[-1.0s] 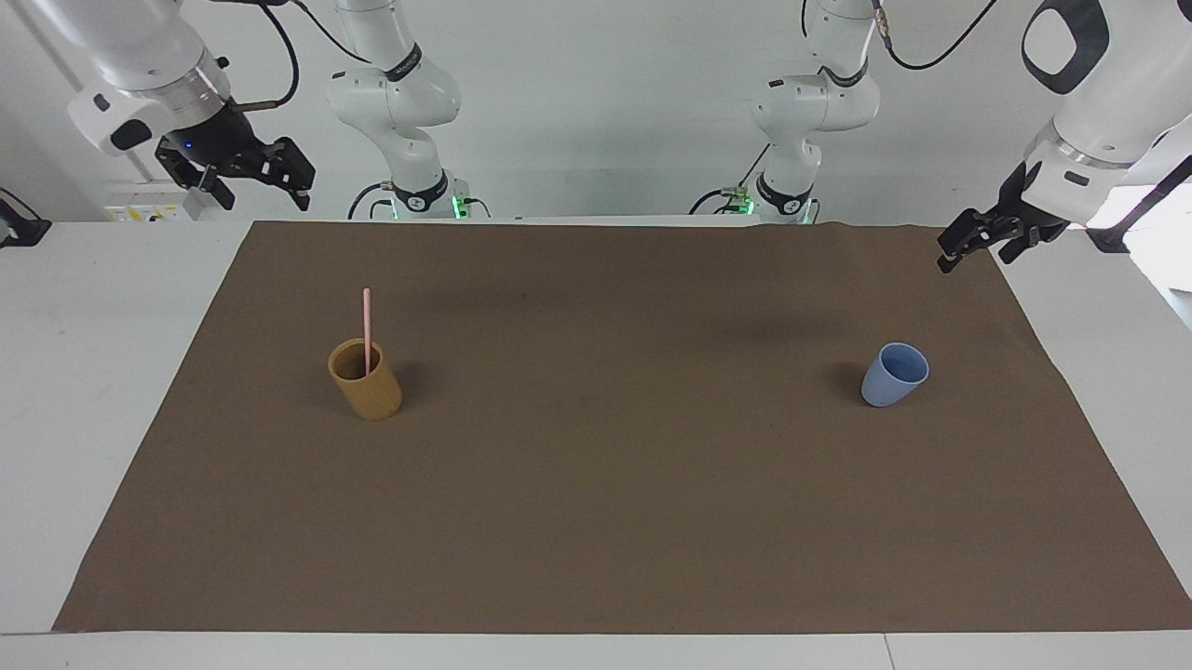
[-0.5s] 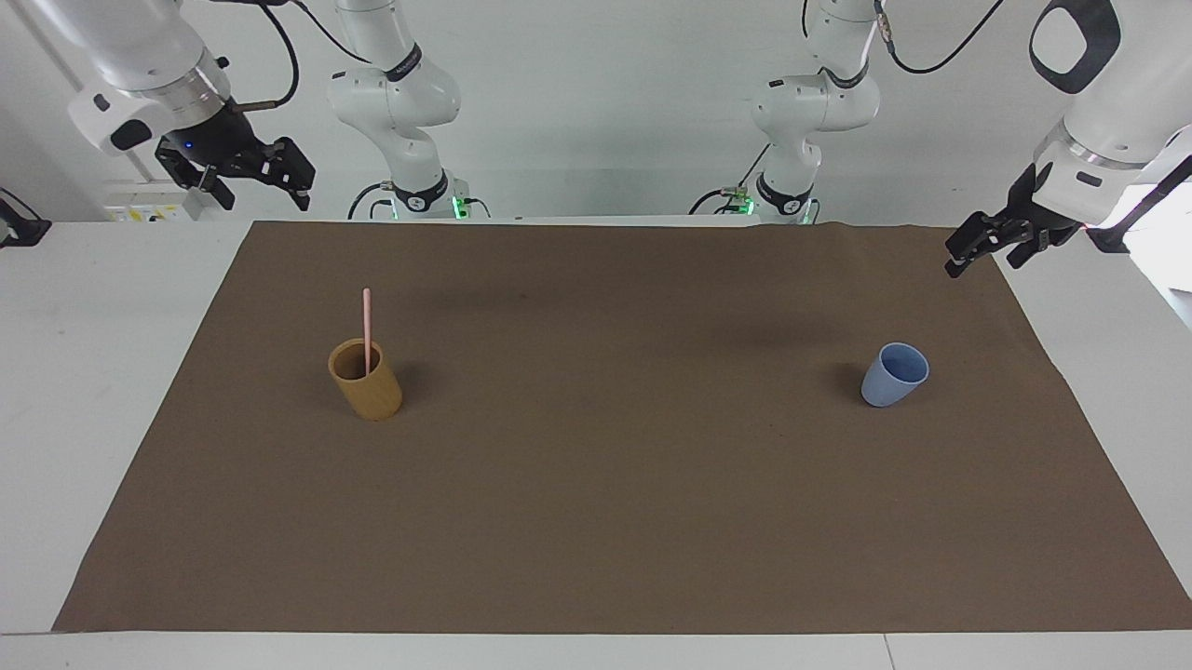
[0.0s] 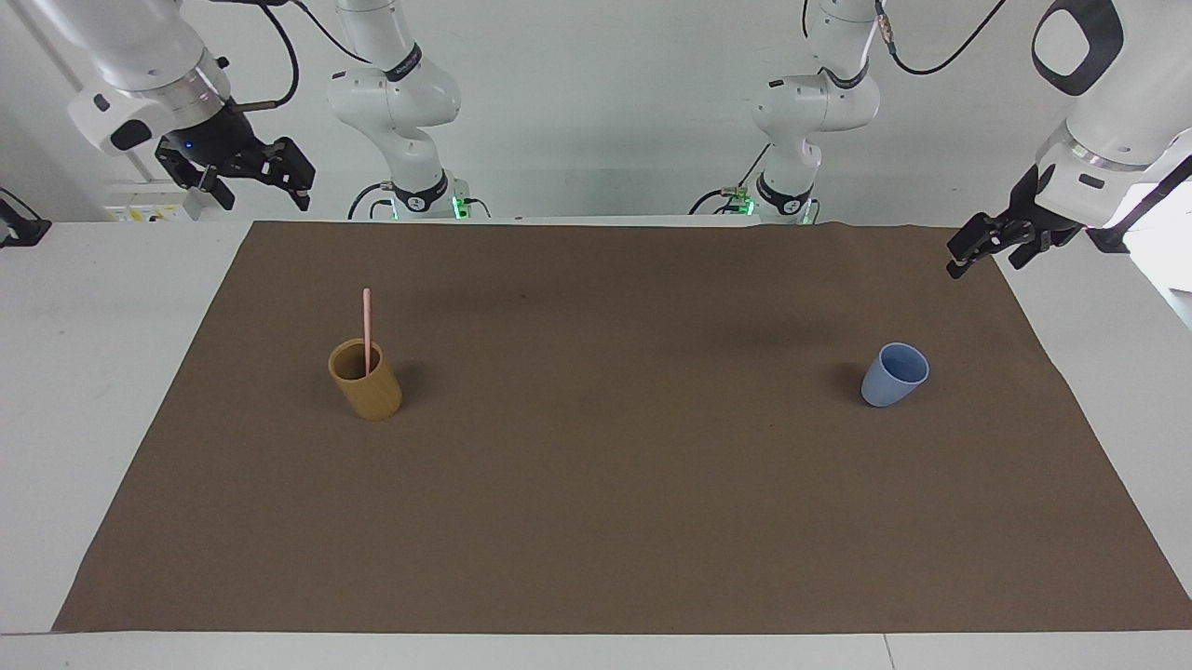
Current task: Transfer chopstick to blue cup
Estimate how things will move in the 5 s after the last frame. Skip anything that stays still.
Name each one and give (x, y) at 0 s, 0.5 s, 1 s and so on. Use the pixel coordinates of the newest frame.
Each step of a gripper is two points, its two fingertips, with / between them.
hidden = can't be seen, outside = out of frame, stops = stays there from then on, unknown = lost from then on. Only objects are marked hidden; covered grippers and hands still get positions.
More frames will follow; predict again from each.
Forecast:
pink chopstick: (367, 346) (367, 346) (367, 346) (367, 346) (367, 346) (365, 345) (366, 342) (353, 316) (394, 269) (456, 240) (470, 236)
blue cup: (894, 374) (894, 374) (894, 374) (894, 374) (894, 374) (892, 374) (895, 370) (859, 367) (735, 359) (667, 361) (658, 361)
robot's left gripper: (957, 272)/(1014, 263) (957, 307)/(1010, 297) (929, 332)/(974, 323) (925, 353)/(951, 343) (915, 365)/(940, 355) (922, 361)/(923, 361) (921, 359)/(922, 358) (922, 357)/(924, 356) (750, 340)/(751, 339) (678, 346)/(679, 345) (665, 351)/(677, 345)
robot's right gripper: (234, 204)/(304, 205) (267, 217)/(336, 214) (323, 291)/(382, 291) (332, 316)/(385, 319) (344, 314)/(385, 318) (359, 309)/(379, 311) (366, 309)/(371, 309) (348, 270)/(353, 270) (376, 200)/(381, 201) (474, 180)/(479, 181) (489, 171)/(493, 172)

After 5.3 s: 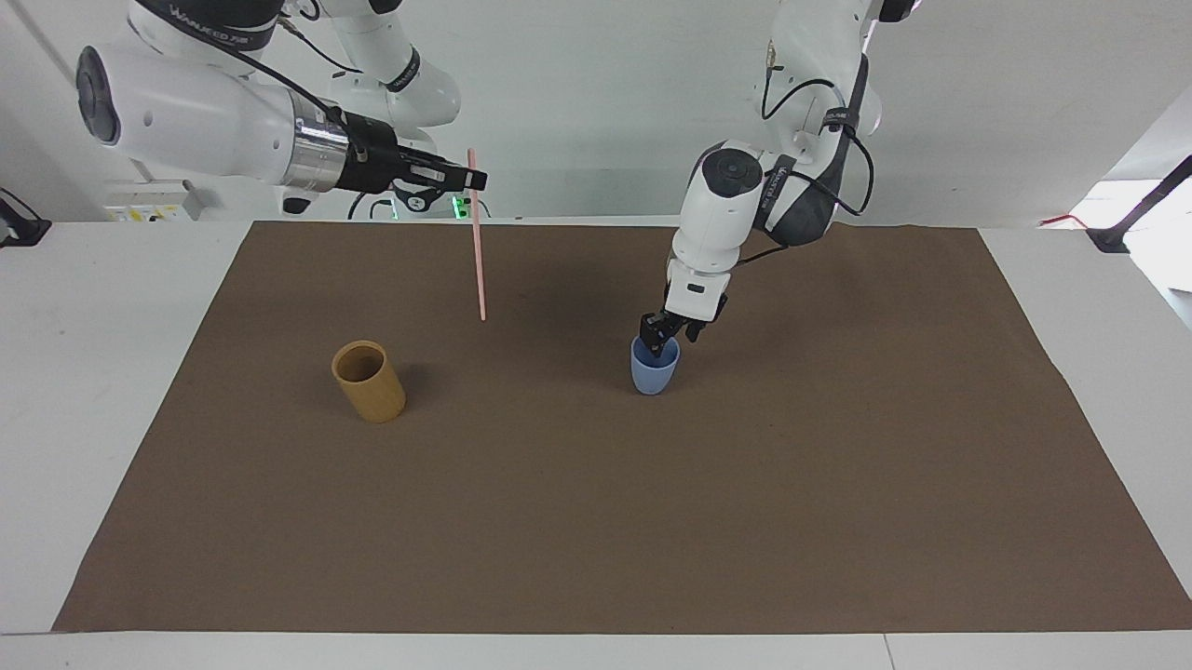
pink chopstick: (477, 234) (525, 233) (640, 255) (667, 270) (665, 284) (658, 297) (655, 319) (658, 358) (661, 367) stops
robot's left gripper: (656, 354)/(687, 341) (724, 349)/(773, 334) (913, 322)/(971, 315) (951, 299)/(1010, 290) (926, 282)/(982, 276) (927, 281)/(984, 274) (927, 280)/(984, 274) (919, 278)/(976, 272) (906, 253)/(963, 249) (910, 260)/(969, 256) (913, 267)/(972, 264)
robot's right gripper: (482, 181)/(486, 182) (531, 179)/(534, 181) (654, 205)/(657, 207) (696, 223)/(698, 226) (681, 248)/(683, 251) (676, 257)/(678, 260) (658, 263)/(665, 274) (602, 253)/(628, 271) (392, 246)/(450, 254) (220, 199)/(295, 207) (225, 198)/(300, 203)

